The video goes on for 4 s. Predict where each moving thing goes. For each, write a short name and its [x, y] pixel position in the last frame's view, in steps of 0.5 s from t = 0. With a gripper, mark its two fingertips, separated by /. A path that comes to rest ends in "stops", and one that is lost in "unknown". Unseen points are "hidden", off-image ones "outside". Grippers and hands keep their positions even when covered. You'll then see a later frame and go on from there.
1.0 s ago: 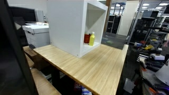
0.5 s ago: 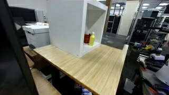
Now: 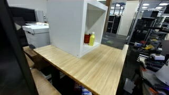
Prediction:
gripper: outside outside outside outside outside [121, 3]/[116, 1] [122, 7]/[116, 6] [122, 10]/[117, 10] [123, 10]/[118, 10]

